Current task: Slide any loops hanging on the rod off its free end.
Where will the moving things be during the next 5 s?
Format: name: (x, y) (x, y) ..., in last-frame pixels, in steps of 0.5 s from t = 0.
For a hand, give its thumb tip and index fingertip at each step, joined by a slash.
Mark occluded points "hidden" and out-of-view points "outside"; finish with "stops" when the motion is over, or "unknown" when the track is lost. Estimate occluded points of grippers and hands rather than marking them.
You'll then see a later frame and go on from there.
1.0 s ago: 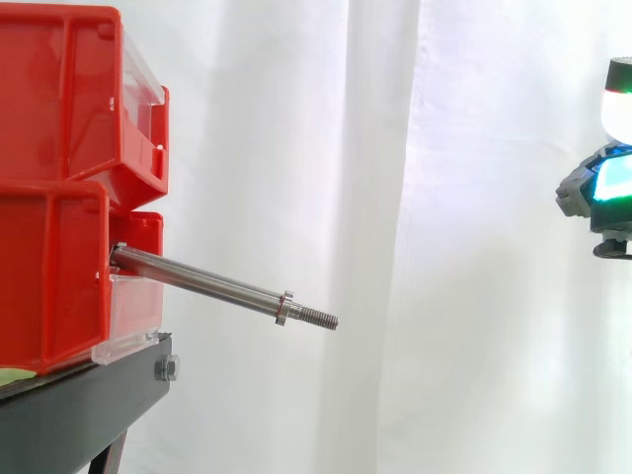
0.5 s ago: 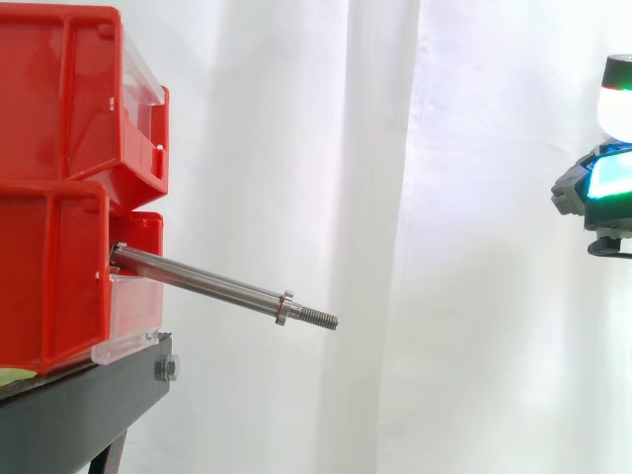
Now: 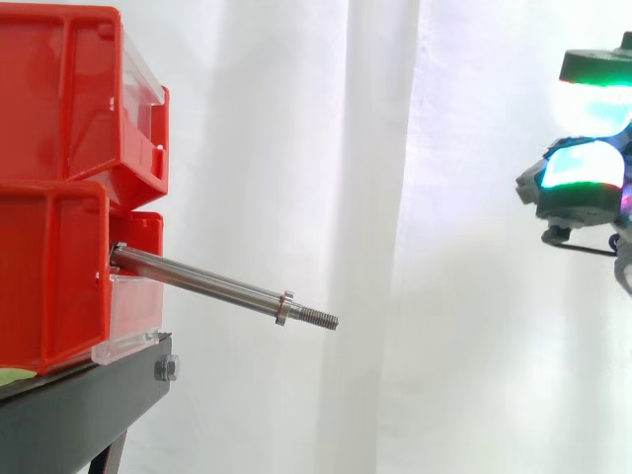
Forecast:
thin black angular loop: (569, 144) (554, 146) (540, 148) (533, 150) (528, 153) (523, 156) (526, 168) (531, 182) (538, 176) (547, 156) (563, 207)
five-fingered robot hand: (590, 129)/(585, 149) (576, 127)/(567, 150) (562, 124)/(549, 151) (558, 131)/(542, 154) (557, 140)/(539, 158) (556, 149)/(536, 161) (560, 168)/(538, 176) (565, 189)/(542, 194) (571, 191)/(544, 190) (579, 180)/(544, 171) (589, 231)/(559, 223)

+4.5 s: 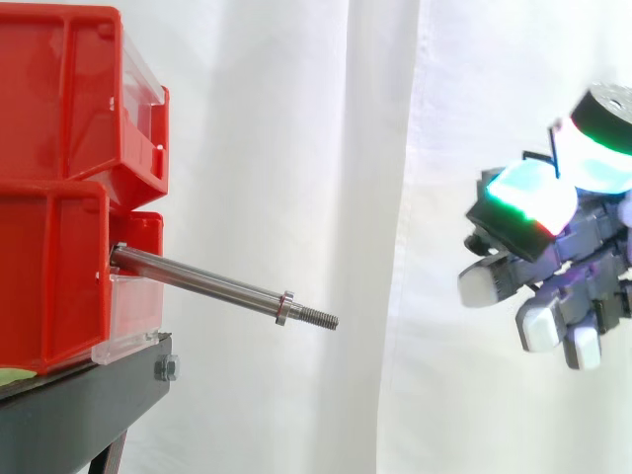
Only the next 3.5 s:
thin black angular loop: (547, 156) (563, 207) (579, 258) (604, 309) hidden hidden (628, 343) (628, 343)
five-fingered robot hand: (579, 180)/(544, 171) (589, 231)/(559, 223) (599, 283)/(574, 275) (618, 332)/(597, 325) (630, 371)/(621, 367) (630, 375)/(624, 371) (630, 365)/(619, 360) (630, 365)/(619, 360)

